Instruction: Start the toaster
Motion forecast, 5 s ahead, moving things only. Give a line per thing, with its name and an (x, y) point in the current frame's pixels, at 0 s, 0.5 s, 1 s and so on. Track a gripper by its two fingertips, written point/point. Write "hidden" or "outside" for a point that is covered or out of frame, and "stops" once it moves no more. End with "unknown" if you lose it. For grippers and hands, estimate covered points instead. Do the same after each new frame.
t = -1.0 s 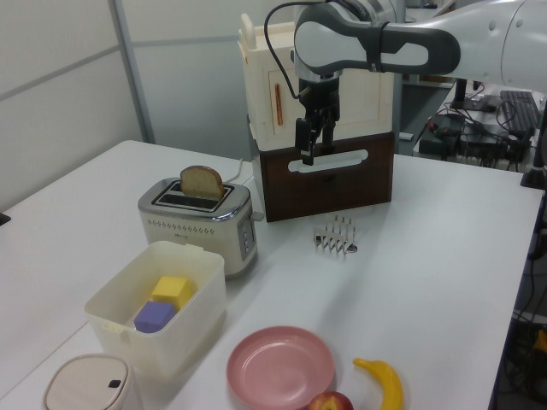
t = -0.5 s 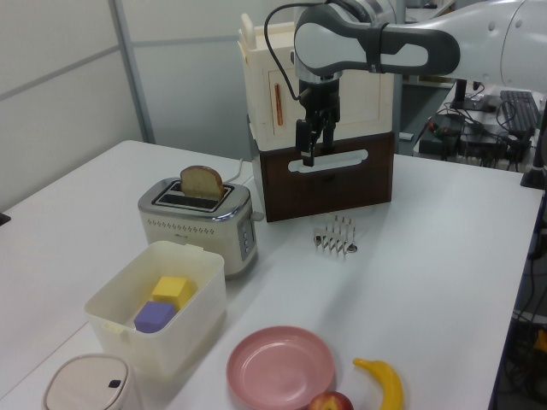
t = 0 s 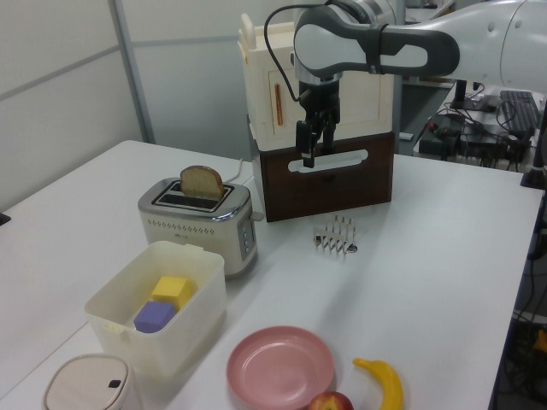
slice of bread: (202, 186) (202, 186) (202, 186) (202, 186) (202, 186) (202, 186) (202, 186) (202, 188) (203, 194) (203, 201) (203, 204)
toaster lever: (257, 217) (257, 217) (257, 217) (257, 217) (257, 217) (257, 217) (257, 217) (257, 219) (258, 226) (259, 234) (259, 238)
gripper: (328, 147)/(310, 166) (326, 153)/(311, 168) (319, 164)/(319, 164) (318, 166)/(318, 166) (298, 173)/(298, 173) (279, 188)/(279, 188) (267, 207)/(266, 207) (261, 215)/(261, 216) (259, 221)/(259, 221) (261, 230)/(260, 231) (261, 234)/(261, 235)

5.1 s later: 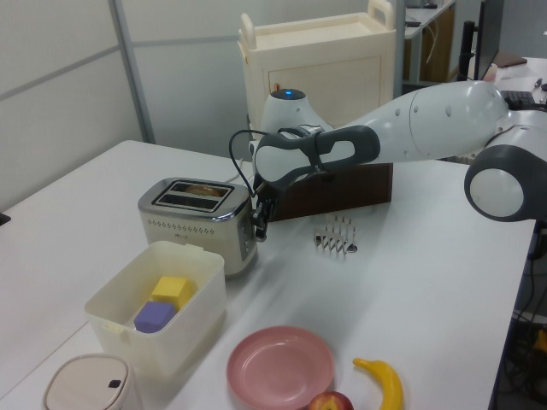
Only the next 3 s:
slice of bread: (203, 204) (200, 195) (199, 189) stops
toaster lever: (259, 239) (258, 224) (257, 217) stops
gripper: (261, 234)/(261, 234) (260, 213)/(258, 215) (263, 192)/(259, 197) (293, 163)/(280, 175) (315, 148)/(299, 164) (335, 153)/(321, 173) (334, 150)/(319, 170)

